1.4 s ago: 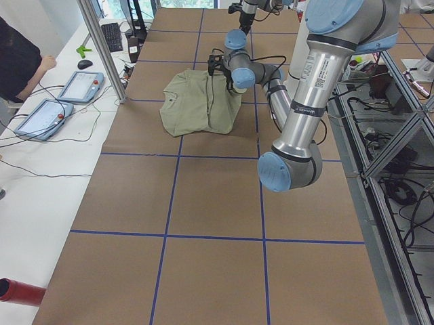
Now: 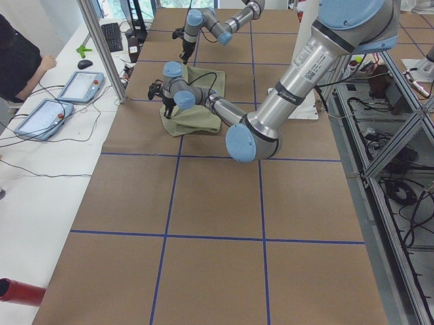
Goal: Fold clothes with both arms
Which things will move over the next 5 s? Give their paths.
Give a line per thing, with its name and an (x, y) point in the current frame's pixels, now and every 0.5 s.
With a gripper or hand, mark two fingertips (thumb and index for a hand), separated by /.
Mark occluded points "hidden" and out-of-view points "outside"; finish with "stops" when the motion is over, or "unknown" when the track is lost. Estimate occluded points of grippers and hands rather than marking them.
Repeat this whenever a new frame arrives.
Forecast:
olive green shirt: (193, 102) (192, 102) (192, 102) (192, 102) (192, 102) (192, 102) (192, 102) (192, 102) (189, 106) (186, 113) (183, 117)
robot's left gripper: (169, 118)/(169, 118) (171, 125)/(172, 124) (172, 126)/(173, 124) (180, 126)/(185, 114) (208, 125)/(211, 111) (212, 131)/(215, 117) (215, 132)/(217, 120) (216, 127)/(216, 127) (202, 134)/(203, 133) (170, 153)/(170, 153) (143, 159)/(143, 159)

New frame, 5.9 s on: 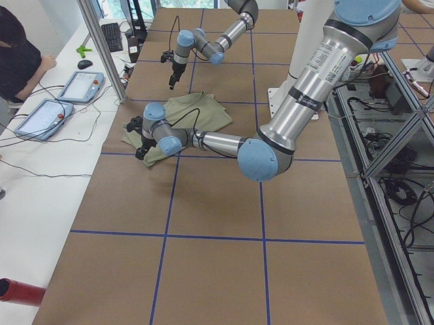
olive green shirt: (178, 125) (178, 125) (178, 125) (178, 125) (178, 125) (178, 124) (186, 118) (193, 113) (199, 108) (205, 103) (205, 103)
robot's right gripper: (172, 89)/(177, 82) (175, 99)/(179, 91) (176, 102)/(180, 94) (176, 103)/(180, 96) (177, 102)/(178, 99) (176, 101)/(177, 100) (181, 97)/(181, 96) (204, 88)/(204, 88) (221, 79)/(221, 78) (212, 79)/(212, 79) (207, 82)/(208, 79)

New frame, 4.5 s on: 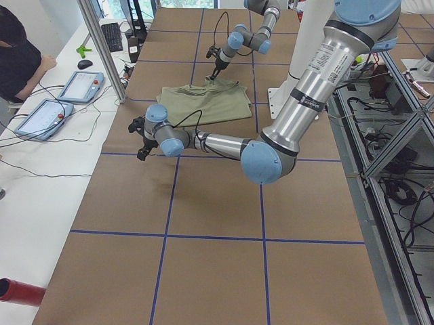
robot's left gripper: (143, 160)/(155, 148) (143, 159)/(155, 147) (144, 160)/(155, 148) (144, 162)/(156, 150) (145, 162)/(156, 150) (146, 163)/(157, 151) (146, 163)/(158, 151) (146, 163)/(158, 151) (146, 162)/(158, 150) (153, 153)/(163, 139) (192, 133)/(195, 116)
robot's right gripper: (212, 79)/(212, 79) (207, 82)/(208, 79) (209, 78)/(213, 70) (206, 87)/(208, 77) (197, 89)/(197, 78) (196, 94)/(196, 83) (205, 95)/(205, 83) (211, 89)/(208, 77) (208, 76)/(205, 64) (204, 75)/(201, 64) (207, 71)/(208, 64)

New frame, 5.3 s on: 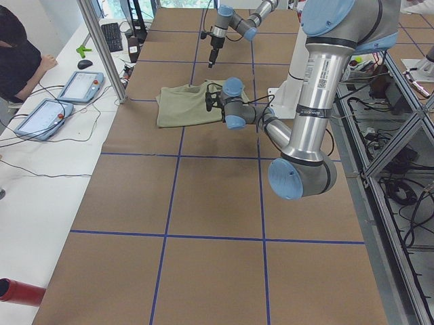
robot's left gripper: (223, 119)/(222, 103) (247, 113)/(243, 99) (252, 114)/(248, 101) (252, 114)/(248, 103) (250, 114)/(246, 103) (250, 114)/(246, 104) (249, 114)/(246, 105) (249, 115)/(246, 105) (248, 111)/(247, 109) stops
robot's right gripper: (210, 68)/(212, 65) (211, 68)/(214, 65) (211, 68)/(214, 65) (211, 68)/(214, 66) (212, 69)/(214, 66) (212, 69)/(214, 66) (212, 69)/(214, 66) (212, 69)/(214, 66) (212, 69)/(215, 66) (216, 77)/(222, 74) (225, 86)/(230, 81)

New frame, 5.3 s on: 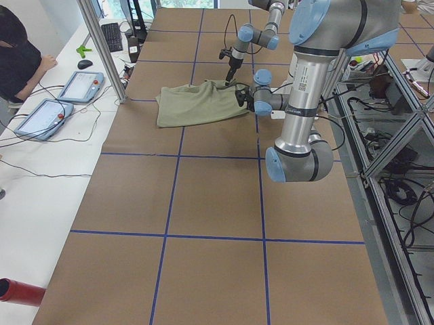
olive green shirt: (202, 104) (202, 104) (202, 104) (202, 104) (202, 104) (202, 104) (208, 98) (213, 94) stops
robot's left gripper: (248, 109)/(248, 108) (248, 109)/(248, 108) (248, 109)/(248, 108) (248, 109)/(248, 108) (248, 109)/(248, 108) (248, 108)/(248, 108) (249, 98)/(249, 97) (257, 79)/(257, 78) (240, 84)/(240, 84) (220, 97)/(220, 97) (212, 104)/(212, 104)
robot's right gripper: (226, 86)/(230, 79) (228, 87)/(231, 80) (229, 87)/(231, 80) (228, 88)/(231, 80) (229, 87)/(230, 83) (229, 86)/(229, 85) (234, 74)/(234, 73) (247, 53)/(247, 52) (235, 58)/(235, 57) (215, 70)/(216, 69) (202, 79)/(202, 78)

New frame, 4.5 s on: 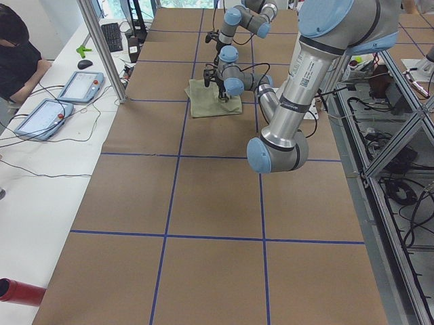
human hand: (49, 62)/(52, 65) outside outside outside outside outside outside outside outside (41, 24)/(37, 20) (34, 23)/(31, 18)
robot's left gripper: (220, 97)/(220, 97) (212, 104)/(212, 104) (206, 107)/(206, 107) (205, 110)/(205, 104) (203, 112)/(204, 99) (202, 112)/(203, 99) (203, 112)/(204, 98) (203, 110)/(205, 96) (205, 109)/(207, 96) (209, 109)/(209, 96) (202, 116)/(201, 105)
robot's right gripper: (215, 70)/(216, 69) (202, 79)/(202, 78) (196, 78)/(197, 78) (191, 81)/(193, 78) (195, 81)/(200, 73) (216, 88)/(217, 79) (212, 93)/(212, 83) (192, 91)/(193, 81) (173, 82)/(175, 71) (165, 70)/(166, 59) (166, 68)/(166, 58)

